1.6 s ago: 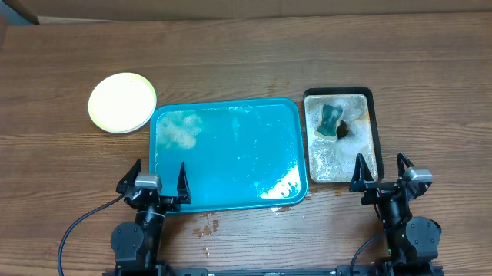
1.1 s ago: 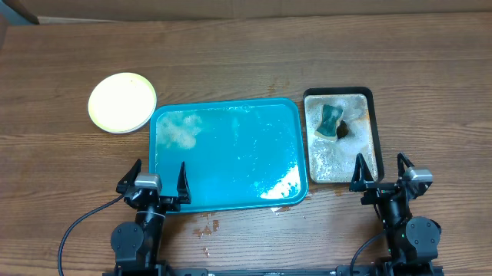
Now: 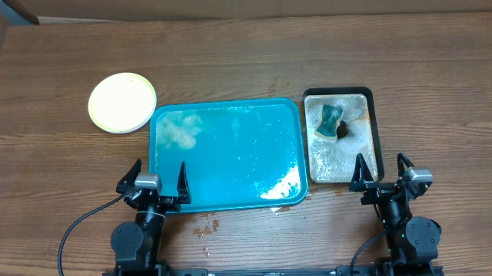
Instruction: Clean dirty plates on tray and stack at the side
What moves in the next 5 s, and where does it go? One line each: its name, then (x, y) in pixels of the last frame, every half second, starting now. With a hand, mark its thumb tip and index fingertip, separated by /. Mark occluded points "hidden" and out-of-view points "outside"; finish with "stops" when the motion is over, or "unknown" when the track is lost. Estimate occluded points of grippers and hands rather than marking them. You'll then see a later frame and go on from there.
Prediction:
pale yellow plate: (122, 102) (122, 102) (122, 102) (122, 102) (122, 102) (122, 102) (119, 105) (88, 145) (57, 188) stops
pinkish white plate: (123, 103) (123, 103) (123, 103) (123, 103) (123, 103) (123, 103) (120, 107) (89, 146) (58, 189) stops
dark cloth: hidden hidden hidden hidden hidden hidden hidden hidden (32, 216) (56, 186) (56, 183)
hand on the left: outside outside outside outside outside outside (99, 153)/(100, 129) (58, 179)/(61, 163) (17, 214)/(20, 198) (16, 211)/(21, 192) (15, 209)/(21, 189)
hand on the right: outside outside outside outside outside outside outside outside (14, 229)/(31, 205) (28, 180)/(50, 165) (23, 183)/(40, 169)

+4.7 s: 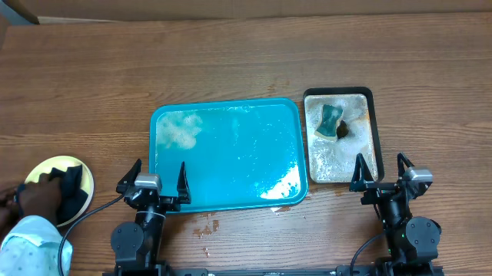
pale yellow plate: (56, 191) (56, 192) (57, 196) (57, 198) (57, 198) (53, 199) (47, 203) (43, 161) (56, 153) (69, 144) (81, 136)
pinkish white plate: (58, 192) (58, 193) (58, 196) (59, 198) (58, 199) (55, 199) (52, 205) (52, 208) stops
dark cloth: (55, 195) (57, 176) (56, 212) (57, 223) (63, 226) (75, 269) (75, 270) (73, 269) (68, 249) (63, 230) (58, 210)
hand on the left: (15, 210)/(21, 189) (15, 209)/(22, 189) (18, 211)/(24, 188) (17, 215)/(23, 190) (15, 220)/(21, 196) (13, 221)/(19, 205) (12, 205)/(12, 192) (8, 169)/(4, 166) (10, 185)/(9, 178) (13, 201)/(14, 190) (15, 216)/(18, 202)
hand on the right: (23, 192)/(44, 175) (22, 178)/(37, 166) (29, 198)/(54, 185) (29, 204)/(56, 188) (25, 202)/(48, 183) outside outside outside outside outside (20, 211)/(37, 197)

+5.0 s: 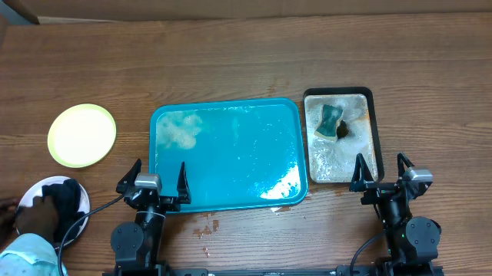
pinkish white plate: (52, 212) (52, 214) (51, 216) (50, 219) (49, 221) (50, 222) (47, 222) (40, 219) (51, 184) (78, 137) (81, 136)
dark cloth: (58, 210) (46, 223) (35, 237) (50, 250) (71, 264) (68, 262) (66, 262) (65, 263) (63, 259) (56, 239) (46, 218)
hand on the left: (15, 216)/(18, 202) (13, 216)/(18, 202) (11, 215)/(17, 202) (13, 213)/(16, 202) (15, 211)/(14, 201) (25, 209)/(22, 201) (21, 206)/(17, 198) (12, 203)/(10, 194) (21, 185)/(20, 174) (35, 185)/(36, 172) (9, 234)/(12, 218)
hand on the right: (20, 211)/(37, 197) (26, 220)/(45, 209) (32, 228)/(54, 221) outside outside outside outside outside outside (34, 256)/(53, 243) (18, 223)/(36, 204)

